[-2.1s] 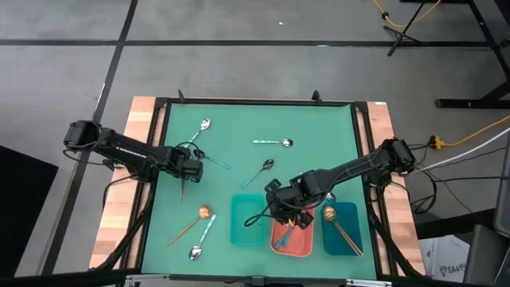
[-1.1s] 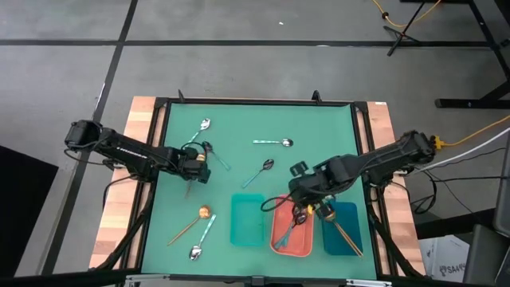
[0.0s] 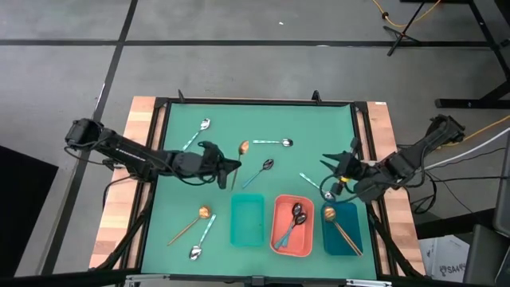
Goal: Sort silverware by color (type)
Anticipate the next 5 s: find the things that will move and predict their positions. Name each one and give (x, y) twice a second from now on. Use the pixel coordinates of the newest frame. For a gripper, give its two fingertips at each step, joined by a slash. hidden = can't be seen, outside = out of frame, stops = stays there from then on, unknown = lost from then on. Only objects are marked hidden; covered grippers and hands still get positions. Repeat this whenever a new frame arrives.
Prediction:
gold spoon: (239, 162) (245, 166) (258, 173) (270, 180) (270, 181) (270, 181) (270, 181) (271, 181) (273, 180) (275, 180) (297, 185)
robot's left gripper: (241, 163)/(242, 164) (248, 170)/(248, 170) (262, 178)/(262, 179) (272, 184)/(272, 185) (272, 184)/(272, 185) (272, 184)/(272, 185) (272, 184)/(272, 185) (272, 183)/(272, 185) (272, 182)/(272, 185) stops
robot's right gripper: (322, 161)/(324, 156) (304, 157)/(306, 153) (280, 169)/(281, 165) (274, 184)/(273, 179) (271, 182)/(271, 177) (265, 185)/(265, 180) (265, 184)/(265, 179) (265, 182)/(265, 181) (265, 182)/(265, 182) (269, 181)/(269, 181) (290, 182)/(290, 182)

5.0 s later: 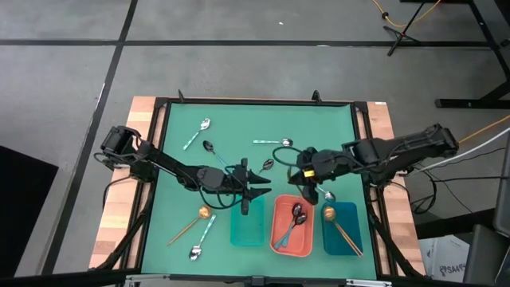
gold spoon: (297, 185) (328, 212) (343, 228) (347, 231) (349, 229) (351, 231) (348, 231) (345, 230) stops
robot's right gripper: (290, 182)/(290, 182) (321, 211)/(321, 211) (343, 221)/(343, 221) (345, 226)/(345, 226) (342, 223)/(342, 223) (342, 226)/(342, 226) (340, 225)/(341, 224) (339, 225)/(341, 223) (339, 225)/(341, 224) stops

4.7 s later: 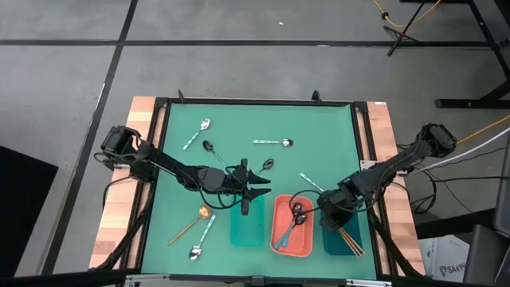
robot's right gripper: (336, 229)/(338, 227) (339, 224)/(341, 221) (329, 211)/(330, 208) (322, 201)/(323, 198) (318, 191)/(319, 188) (318, 179)/(319, 176) (319, 182)/(320, 180) (316, 185)/(317, 183) stops

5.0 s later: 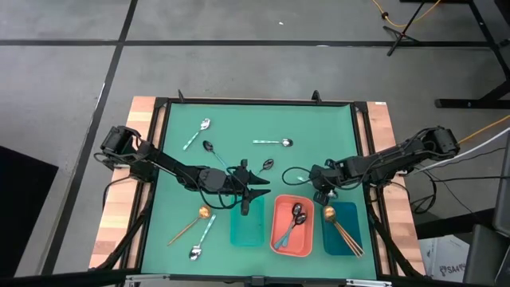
silver spoon with patterned green handle: (319, 187) (319, 187) (317, 187) (308, 182) (300, 178) (294, 180) (289, 183) (286, 185) (288, 187) (281, 188) (277, 186)
robot's right gripper: (316, 186)/(316, 186) (316, 185)/(316, 185) (315, 184)/(315, 184) (309, 179)/(309, 179) (300, 176)/(300, 176) (294, 179)/(294, 179) (286, 181)/(286, 181) (285, 183)/(285, 183) (288, 185)/(288, 185) (281, 187)/(281, 187) (277, 185)/(277, 185)

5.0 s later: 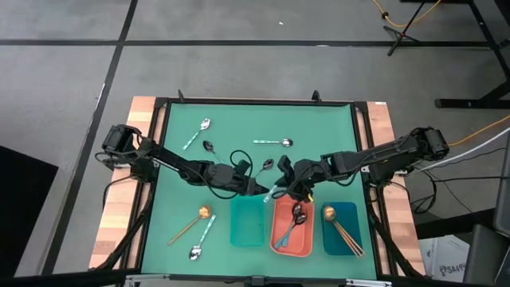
silver spoon with patterned green handle: (277, 186) (269, 187) (269, 188) (269, 188) (268, 189) (267, 193) (257, 209) (246, 218) stops
robot's left gripper: (267, 191)/(269, 191) (265, 192)/(268, 192) (266, 190)/(267, 191) (266, 190)/(267, 190) (265, 190)/(266, 190) (263, 198)/(264, 198) (252, 223)/(252, 223) (240, 229)/(241, 229) (240, 225)/(241, 225) (241, 222)/(242, 222) (241, 221)/(242, 221)
robot's right gripper: (277, 185)/(277, 185) (268, 184)/(268, 183) (267, 184)/(267, 184) (268, 184)/(267, 184) (268, 185)/(266, 182) (273, 177)/(270, 173) (291, 163)/(289, 158) stops

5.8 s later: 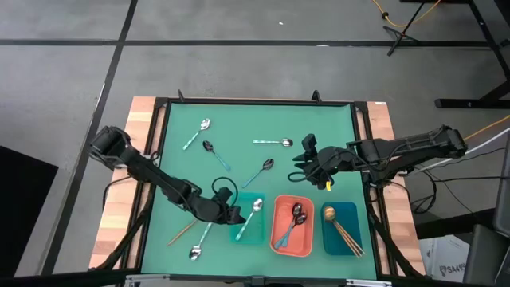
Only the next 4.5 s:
robot's left gripper: (243, 221)/(246, 222) (257, 197)/(258, 198) (265, 161)/(266, 163) (267, 133)/(269, 137) (278, 130)/(280, 133) (272, 137)/(273, 140) (266, 139)/(267, 143) (259, 143)/(260, 146) stops

